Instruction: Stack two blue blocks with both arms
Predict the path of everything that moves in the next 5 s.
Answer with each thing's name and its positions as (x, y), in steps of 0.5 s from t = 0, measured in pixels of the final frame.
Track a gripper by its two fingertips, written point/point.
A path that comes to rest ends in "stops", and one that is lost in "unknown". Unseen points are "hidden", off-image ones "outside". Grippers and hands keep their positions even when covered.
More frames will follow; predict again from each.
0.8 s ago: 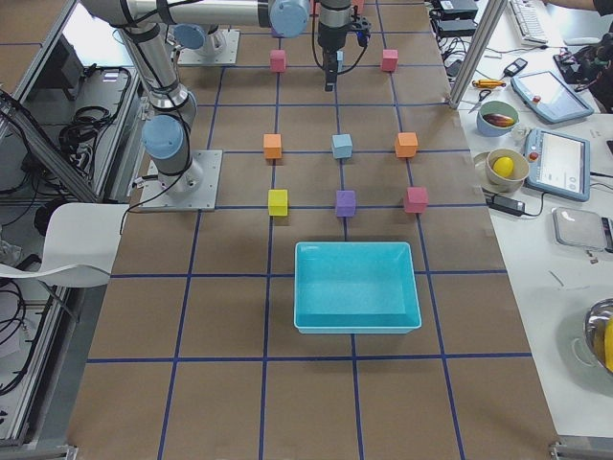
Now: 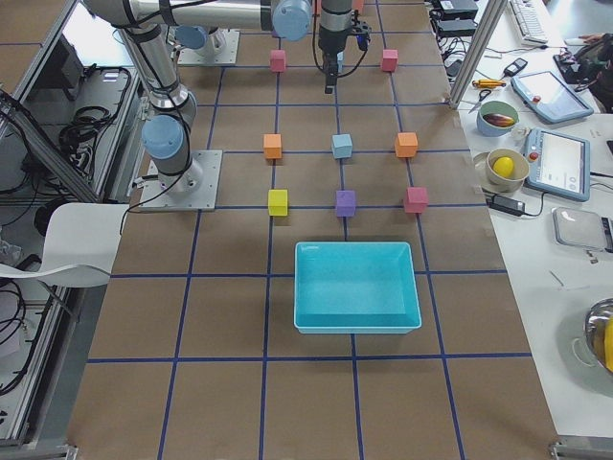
light blue block: (342, 146) (342, 146) (342, 146) (342, 146) (341, 146) (343, 139) (347, 127) (348, 116) (344, 109) (339, 103) (334, 98)
black gripper: (329, 93)/(329, 83) (335, 111)/(335, 101) (341, 129)/(341, 118) (348, 147)/(347, 135) (346, 153)/(345, 141) (347, 148)/(346, 136) (352, 134)/(350, 123) (354, 121)/(352, 111) (349, 115)/(347, 105) (343, 108)/(342, 98) (339, 102)/(338, 93)

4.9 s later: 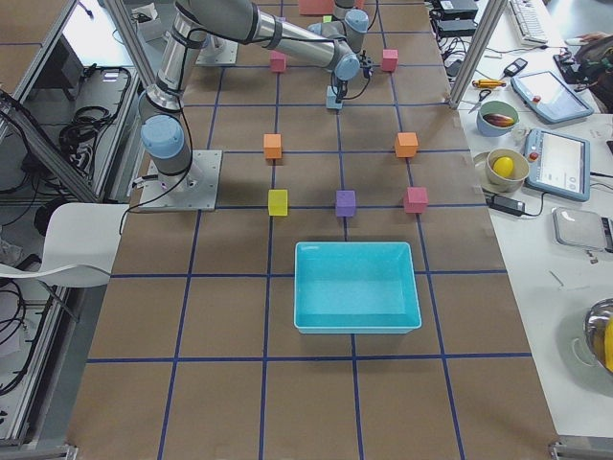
light blue block: hidden hidden (336, 62) (339, 71) (341, 79) (340, 84) stops
black gripper: (338, 103)/(337, 93) (345, 99)/(344, 90) (352, 96)/(351, 86) (351, 93)/(349, 83) (346, 90)/(345, 80) (336, 87)/(337, 79) (332, 88)/(334, 79) (328, 89)/(330, 79) (327, 88)/(329, 78) stops

